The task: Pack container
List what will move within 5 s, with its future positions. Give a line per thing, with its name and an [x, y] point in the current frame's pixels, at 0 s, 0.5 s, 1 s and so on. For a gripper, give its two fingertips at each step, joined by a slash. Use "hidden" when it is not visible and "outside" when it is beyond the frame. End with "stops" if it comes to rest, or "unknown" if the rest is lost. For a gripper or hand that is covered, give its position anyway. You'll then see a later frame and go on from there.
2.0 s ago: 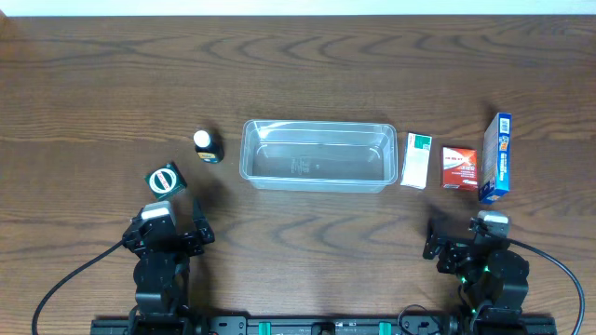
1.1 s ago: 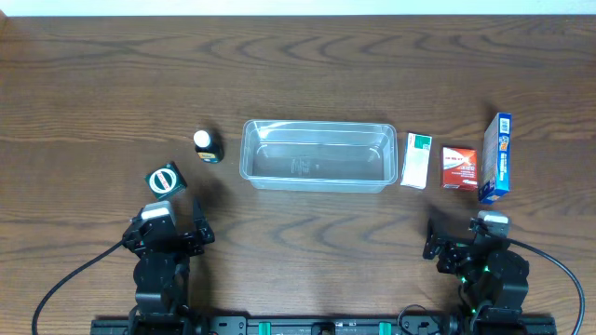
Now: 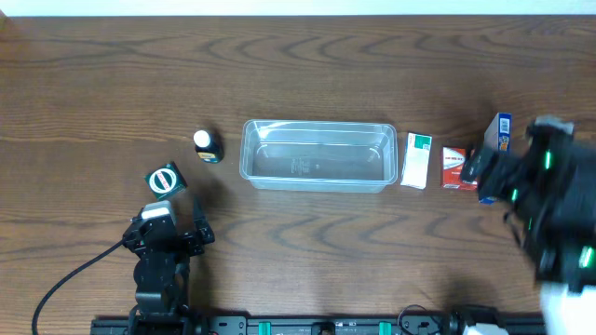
long blue and white box: [495, 158] [495, 158] [495, 158] [495, 158] [495, 141] [494, 99] [363, 100] [345, 131] [347, 137] [343, 145] [322, 165]
right gripper: [468, 156]/[511, 169] [488, 112]/[523, 133] [489, 128]/[524, 149] [490, 137]/[516, 151] [488, 129]/[508, 138] [486, 94]/[506, 102] [367, 110]/[378, 94] [346, 140]/[352, 124] [346, 145]/[351, 127] [343, 150]/[348, 134] [329, 161]/[334, 151]

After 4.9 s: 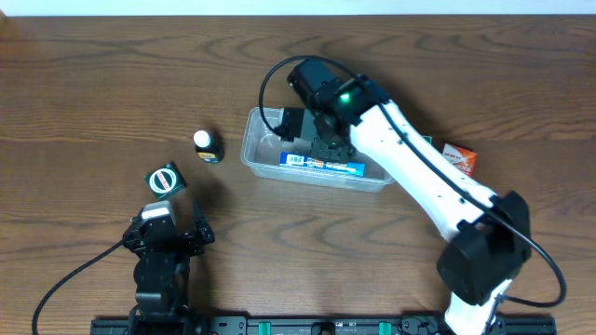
long blue and white box: [322, 165] [322, 165] [322, 164] [323, 163] [324, 162] [324, 162] [324, 162] [325, 162] [344, 158] [351, 157] [351, 157]
right gripper: [329, 161]/[333, 151] [331, 163]/[335, 154] [329, 162]/[333, 155] [321, 159]/[326, 153] [314, 156]/[319, 150] [304, 154]/[309, 150] [290, 156]/[296, 152] [289, 161]/[295, 157] [305, 162]/[310, 158] [313, 133]/[320, 128] [353, 132]/[359, 130]

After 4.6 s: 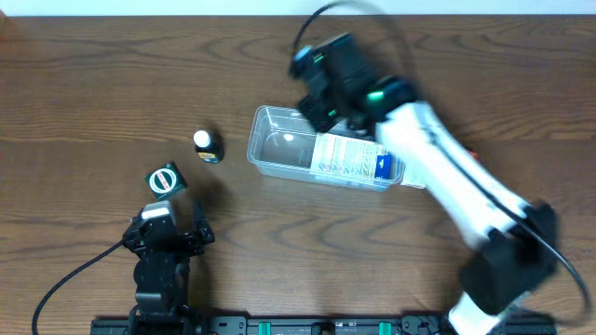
small red box: [455, 167] [455, 167] [455, 167] [455, 167] [455, 167] [455, 167] [455, 167] [455, 168] [456, 168] [459, 162] [415, 112]
right gripper: [315, 126]/[321, 121] [362, 134]/[368, 133] [410, 141]/[415, 144] [401, 121]/[406, 126] [423, 137]/[449, 151] [438, 152]/[479, 172] [440, 156]/[476, 173] [442, 158]/[475, 174] [436, 164]/[475, 183] [439, 160]/[475, 178] [397, 126]/[430, 135]

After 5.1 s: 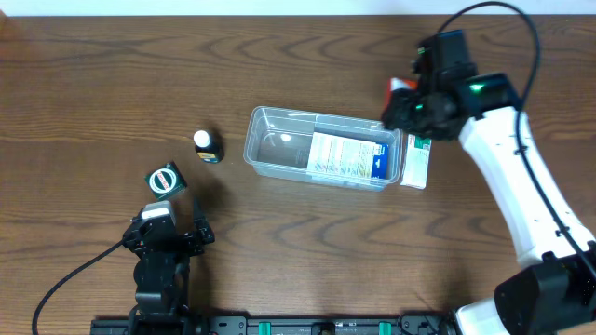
small red box: [404, 100] [388, 125] [372, 150] [368, 156] [371, 157] [377, 158] stops
white and green box: [416, 160] [416, 160] [416, 160] [416, 160] [416, 160] [416, 160] [416, 160] [416, 160] [418, 160] [427, 158] [434, 154]
right gripper: [386, 117]/[419, 125] [373, 131]/[407, 139] [360, 145]/[394, 154] [353, 145]/[381, 152] [347, 146]/[362, 150] [346, 143]/[359, 146] [345, 112]/[360, 116] [401, 126]/[427, 138] [409, 157]/[440, 175] [413, 159]/[444, 175] [420, 153]/[450, 165]

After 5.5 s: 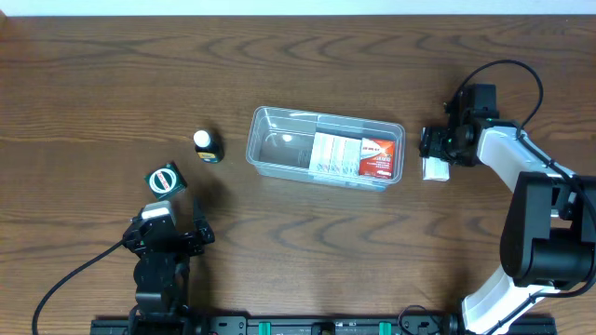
clear plastic container: [325, 149] [325, 149] [325, 149] [325, 149] [325, 149] [326, 144] [328, 137] [329, 132] [327, 133] [319, 137] [319, 137]
small red box: [376, 158] [376, 158] [376, 158] [376, 158] [376, 158] [377, 155] [378, 150] [378, 147] [375, 151] [360, 165] [360, 165]
white and green box: [435, 154] [436, 156] [384, 120] [338, 119] [329, 132] [329, 135] [335, 129] [338, 126] [337, 127] [331, 132] [331, 132]
right gripper: [421, 152]/[450, 157] [426, 154]/[449, 158] [378, 128]/[394, 116] [339, 134]/[349, 111] [331, 145]/[337, 121] [327, 144]/[335, 122] [325, 132]/[337, 112] [321, 114]/[335, 102] [314, 89]/[324, 95] [304, 101]/[313, 107] [314, 105]/[323, 110]

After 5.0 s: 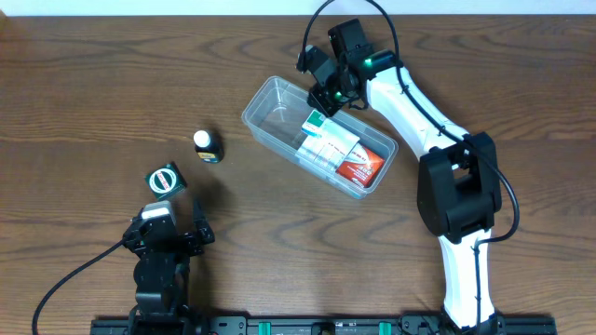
clear plastic container: [319, 137] [330, 133] [337, 134] stops
long blue and white box: [339, 157] [352, 150] [360, 148] stops
small red box: [360, 165] [377, 150] [386, 143] stops
white and green box: [331, 132] [339, 126] stops
left gripper: [140, 210]/[197, 200] [140, 210]/[197, 200] [140, 210]/[197, 200] [140, 210]/[197, 200] [140, 210]/[197, 200] [140, 211]/[197, 201] [136, 210]/[194, 198] [118, 197]/[171, 176] [127, 196]/[174, 164] [138, 197]/[183, 168] [149, 195]/[180, 180]
right gripper: [315, 105]/[324, 110] [326, 111]/[331, 105] [331, 118]/[334, 107] [325, 122]/[328, 107] [386, 69]/[390, 61] [469, 61]/[511, 94] stops

